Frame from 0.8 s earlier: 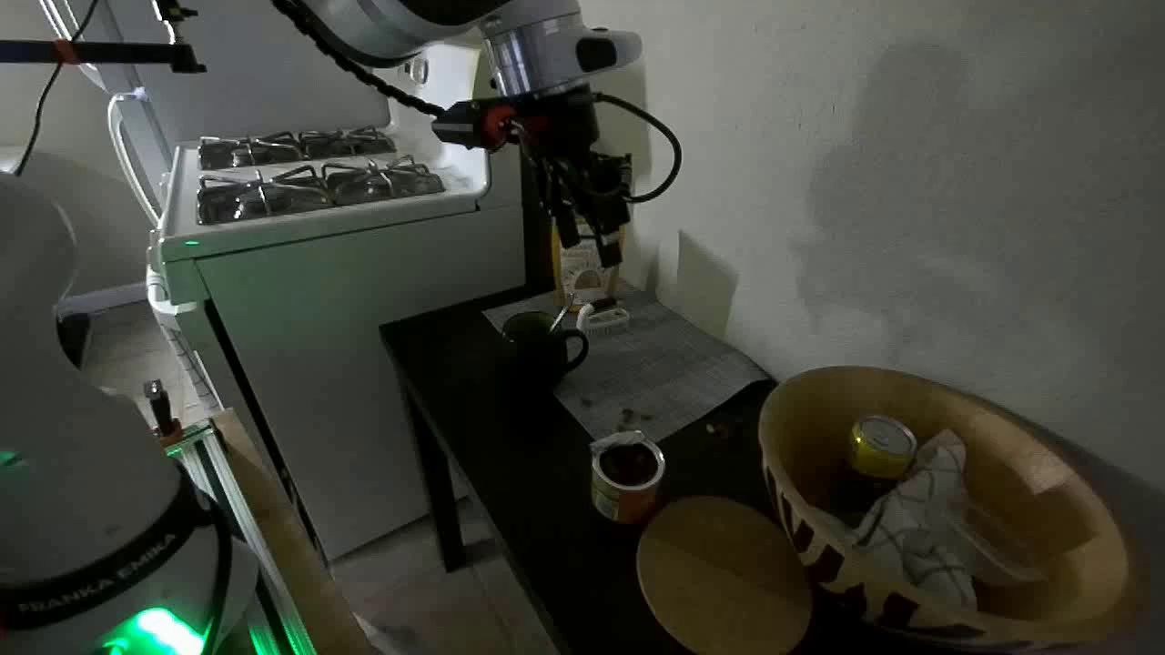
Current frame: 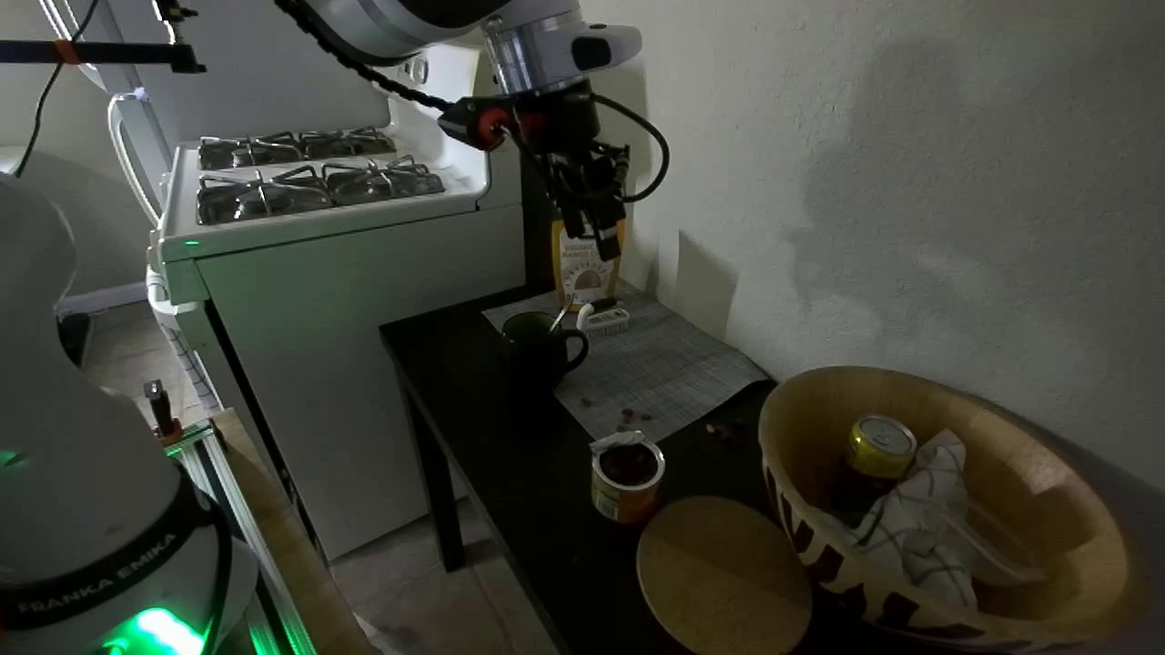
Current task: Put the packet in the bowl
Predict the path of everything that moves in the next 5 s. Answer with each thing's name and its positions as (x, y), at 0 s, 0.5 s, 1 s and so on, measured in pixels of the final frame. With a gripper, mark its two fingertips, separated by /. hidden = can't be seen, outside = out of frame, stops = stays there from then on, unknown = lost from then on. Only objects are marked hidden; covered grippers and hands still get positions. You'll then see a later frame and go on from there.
orange and white mango packet: (588, 262) (588, 262) (588, 262) (588, 262) (588, 262) (589, 261) (595, 237) (635, 210) (684, 219) (717, 234) (746, 282)
gripper: (613, 257)/(579, 238) (596, 212)/(580, 188) (615, 221)/(598, 199) (593, 223)/(578, 203) (594, 237)/(582, 223) (593, 244)/(591, 241) (597, 220)/(597, 220) (629, 176)/(628, 176) (707, 175)/(706, 174) (725, 190)/(724, 189) (757, 235)/(756, 234)

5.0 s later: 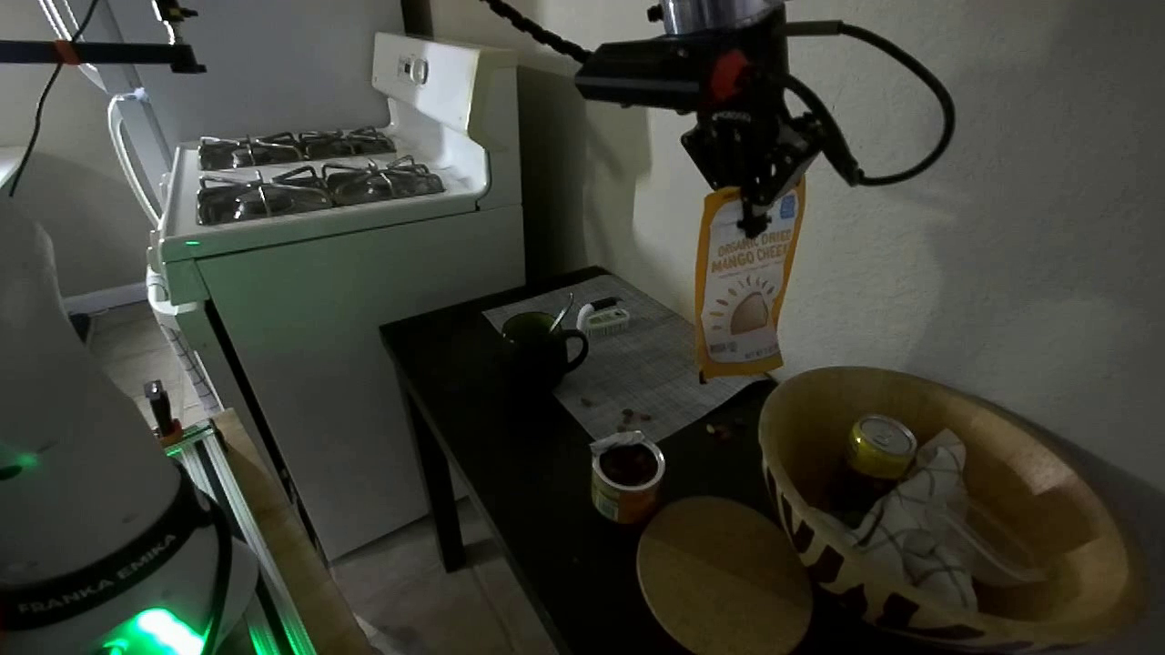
orange and white mango packet: (746, 282) (816, 322) (850, 351) (845, 341) (840, 331) (825, 349) (806, 390) (800, 418) (833, 448) (857, 465) (835, 465)
gripper: (757, 235)/(756, 234) (829, 268)/(827, 268) (873, 302)/(870, 302) (899, 263)/(897, 262) (868, 250)/(865, 250) (828, 282)/(826, 281) (769, 333)/(767, 333) (722, 366)/(720, 365) (796, 371)/(794, 370) (814, 375)/(811, 373) (826, 378)/(794, 360)

